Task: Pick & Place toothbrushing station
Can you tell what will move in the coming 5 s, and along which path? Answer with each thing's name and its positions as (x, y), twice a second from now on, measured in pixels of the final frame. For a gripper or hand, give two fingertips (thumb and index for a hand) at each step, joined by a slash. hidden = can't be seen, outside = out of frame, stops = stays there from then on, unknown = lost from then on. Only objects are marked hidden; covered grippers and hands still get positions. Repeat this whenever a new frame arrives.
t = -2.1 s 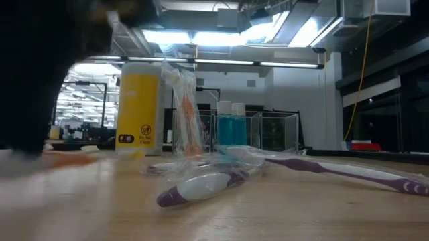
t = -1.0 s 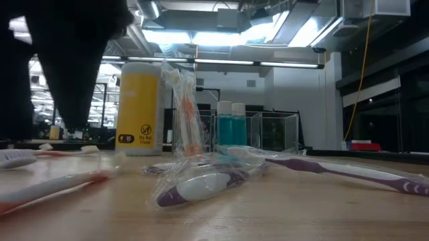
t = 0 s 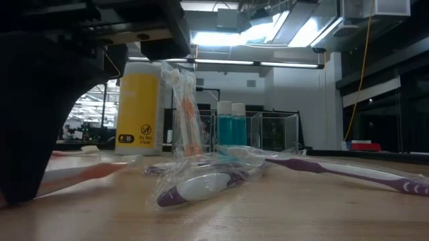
orange and white toothbrush: (57, 179) (75, 112) hidden hidden hidden hidden hidden hidden hidden hidden hidden
robot's left gripper: (8, 221)/(13, 220) (62, 119)/(67, 117) outside outside outside outside outside outside outside outside outside

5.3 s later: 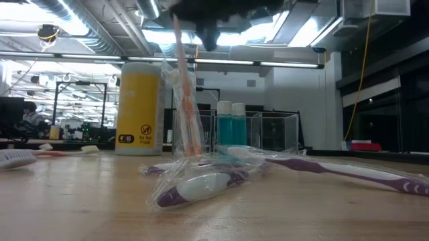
orange and white toothbrush: (182, 62) (191, 78) (200, 94) (203, 100) stops
robot's left gripper: outside outside outside outside outside/(6, 27) outside/(12, 67) (46, 115)/(57, 115) (67, 131)/(75, 132) (52, 144)/(61, 145) (59, 152)/(62, 152) (75, 142)/(76, 142)
robot's right gripper: (171, 13)/(171, 14) (190, 51)/(190, 52) (198, 65)/(199, 72) (218, 6)/(217, 26) outside outside outside outside outside outside outside

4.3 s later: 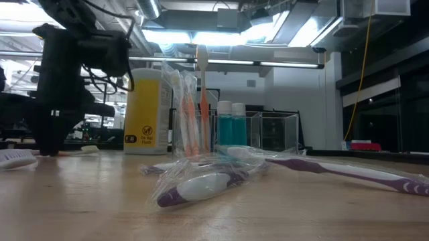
orange toothbrush with yellow bristles: (52, 153) (52, 153) (52, 153) (52, 153) (52, 153) (51, 156) (49, 159) stops
robot's left gripper: (45, 155)/(51, 156) (75, 144)/(76, 143) (84, 137)/(84, 137) (59, 138)/(59, 138) (35, 155)/(36, 155) (36, 157)/(37, 157) (68, 138)/(68, 138) (58, 135)/(59, 135) (49, 137)/(50, 137) (65, 139)/(65, 139) (76, 142)/(76, 142)

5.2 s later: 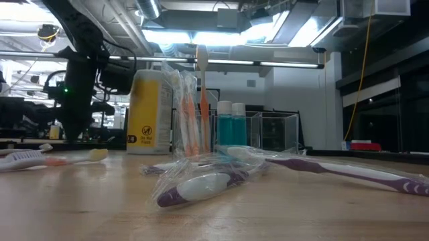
orange toothbrush with white bristles: (19, 151) (19, 151) (19, 151) (22, 151) (38, 152) (78, 155) (119, 157) stops
robot's left gripper: (69, 142)/(69, 142) (50, 139)/(51, 139) (40, 138)/(41, 138) (31, 152)/(32, 152) (33, 155)/(33, 155) (111, 157)/(111, 157) (138, 141)/(138, 141) (134, 112)/(135, 112) (109, 119)/(101, 119) (125, 138)/(107, 141) (134, 143)/(123, 145)

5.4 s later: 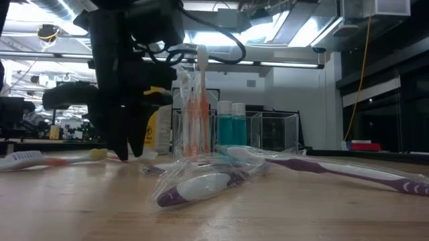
robot's left gripper: (138, 156)/(126, 159) (145, 155)/(134, 158) (152, 148)/(143, 151) (147, 150)/(142, 151) (141, 159)/(140, 159) (147, 128)/(147, 128) (144, 124)/(137, 124) (144, 139)/(129, 140) (144, 149)/(130, 149) (144, 151)/(132, 151) (140, 157)/(130, 158)

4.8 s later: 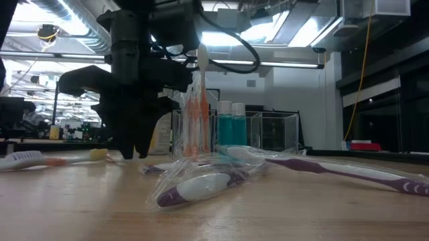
orange toothbrush with yellow bristles: (48, 161) (41, 160) (37, 160) (35, 160) (35, 161) (35, 161) (35, 161) (41, 159) (51, 155) stops
orange toothbrush with white bristles: (117, 158) (118, 158) (111, 157) (106, 157) (107, 158) (107, 158) (107, 158) (106, 159) (107, 159) (110, 159) (113, 159)
human hand: outside outside outside outside outside (64, 139)/(59, 145) outside outside outside outside (311, 147)/(309, 152)
robot's left gripper: (142, 157)/(129, 158) (136, 158)/(134, 158) (128, 154)/(128, 154) (125, 137)/(118, 137) (112, 136)/(95, 136) (113, 152)/(97, 153) (118, 152)/(103, 153) (113, 159)/(98, 159) (109, 168)/(99, 169) (113, 159)/(104, 160) (110, 159)/(109, 159)

